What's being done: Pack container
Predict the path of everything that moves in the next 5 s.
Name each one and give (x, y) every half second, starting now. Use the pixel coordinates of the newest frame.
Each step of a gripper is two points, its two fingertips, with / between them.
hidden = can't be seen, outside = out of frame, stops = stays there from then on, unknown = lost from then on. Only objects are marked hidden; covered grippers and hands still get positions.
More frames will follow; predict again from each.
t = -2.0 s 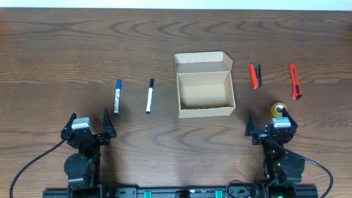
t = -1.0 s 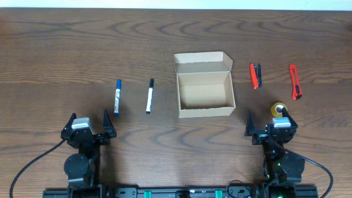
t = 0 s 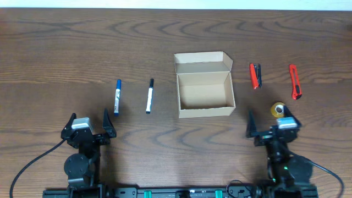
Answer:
robot's right gripper: (252, 110)/(284, 106) (276, 93)/(313, 93) (260, 76)/(291, 76) (265, 79)/(293, 83) (270, 88)/(297, 96) (264, 97)/(290, 104) (261, 104)/(287, 111) (251, 106)/(276, 109) stops

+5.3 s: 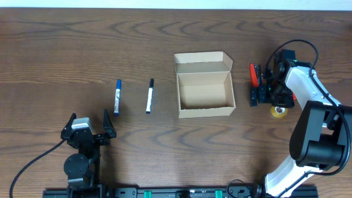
yellow tape roll: (279, 110) (279, 110) (278, 110) (272, 110) (268, 109) (271, 89) (239, 61) hidden hidden (206, 101) (202, 106)
robot's right gripper: (253, 105)/(278, 106) (252, 108)/(277, 109) (251, 109)/(276, 110) (260, 110)/(267, 111) (264, 110)/(264, 110) (269, 95)/(269, 95) (230, 48)/(230, 48) (208, 63)/(208, 63) (199, 94)/(199, 94) (201, 104)/(201, 103) (196, 106)/(207, 100)

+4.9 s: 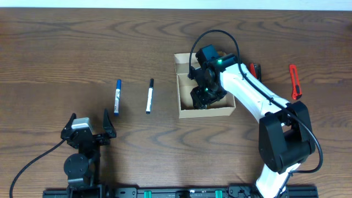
robot's right gripper: (196, 106)/(207, 101) (209, 66)/(225, 60) (294, 41)/(321, 45) (298, 49)/(322, 52) (298, 49)/(326, 49) (286, 73)/(311, 72) (286, 82)/(308, 82) (283, 87)/(303, 87) (286, 85)/(301, 85) (290, 85)/(298, 85) (292, 86)/(302, 87)

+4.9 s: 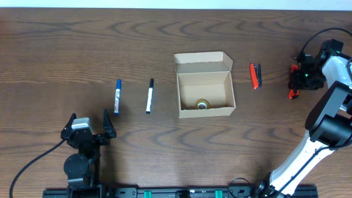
red utility knife: (294, 82) (295, 82) (296, 82) (295, 78) (294, 51) (248, 37) (201, 57) (203, 79) (203, 85) (200, 93) (199, 92)
robot's right gripper: (291, 86)/(301, 86) (295, 87)/(302, 87) (298, 87)/(298, 87) (295, 86)/(295, 86) (295, 56)/(295, 56) (249, 42)/(250, 42) (205, 63)/(206, 63) (209, 83)/(209, 83) (209, 88)/(210, 88) (206, 96)/(206, 96) (205, 94)/(205, 94)

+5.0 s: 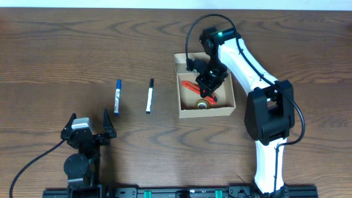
red utility knife: (199, 92) (200, 97) (202, 100) stops
red and black stapler: hidden hidden hidden (256, 76) (256, 76) (256, 76) (256, 76) (256, 76) (256, 76) (256, 77) (264, 57)
robot's right gripper: (205, 95)/(205, 95) (204, 100)/(207, 97) (207, 91)/(212, 87) (257, 49)/(290, 36) (260, 52)/(285, 49) (258, 60)/(283, 59) (249, 67)/(273, 66) (244, 74)/(266, 73) (248, 77)/(261, 76) (254, 76)/(255, 76) (257, 59)/(258, 59)

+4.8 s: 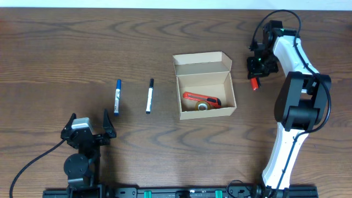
red and black stapler: (255, 77) (278, 26) (240, 57) (211, 84) (200, 96) (200, 96) (197, 97) (194, 99) stops
robot's right gripper: (253, 76)/(254, 76) (274, 22)/(275, 22) (229, 53)/(230, 52) (206, 90)/(207, 90) (197, 98)/(198, 98) (197, 96)/(198, 96) (199, 100)/(199, 100) (194, 105)/(204, 95) (196, 74)/(216, 57) (295, 25)/(337, 23) (326, 37)/outside

